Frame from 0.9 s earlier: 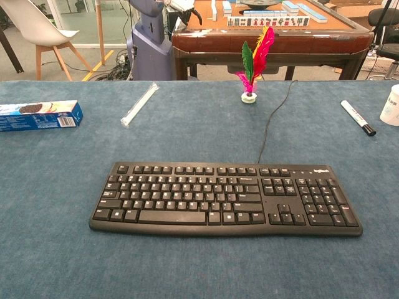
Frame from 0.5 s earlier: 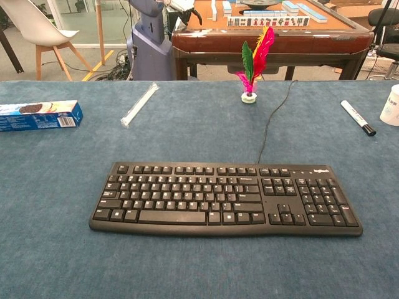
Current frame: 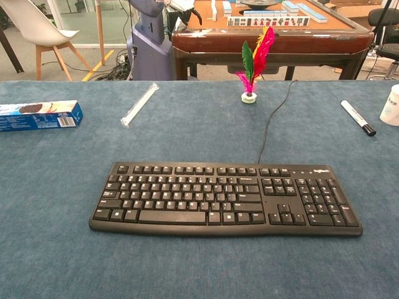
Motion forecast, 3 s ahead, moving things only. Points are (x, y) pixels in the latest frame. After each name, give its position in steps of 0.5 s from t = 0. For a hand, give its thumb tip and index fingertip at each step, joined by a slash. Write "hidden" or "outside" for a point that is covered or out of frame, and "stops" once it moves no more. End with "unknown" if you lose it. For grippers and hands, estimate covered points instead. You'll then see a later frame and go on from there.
right robot hand: outside (370, 166)/(342, 146) (350, 166)/(322, 169) (341, 174)/(316, 177) (336, 177)/(311, 180) (350, 159)/(319, 162) outside

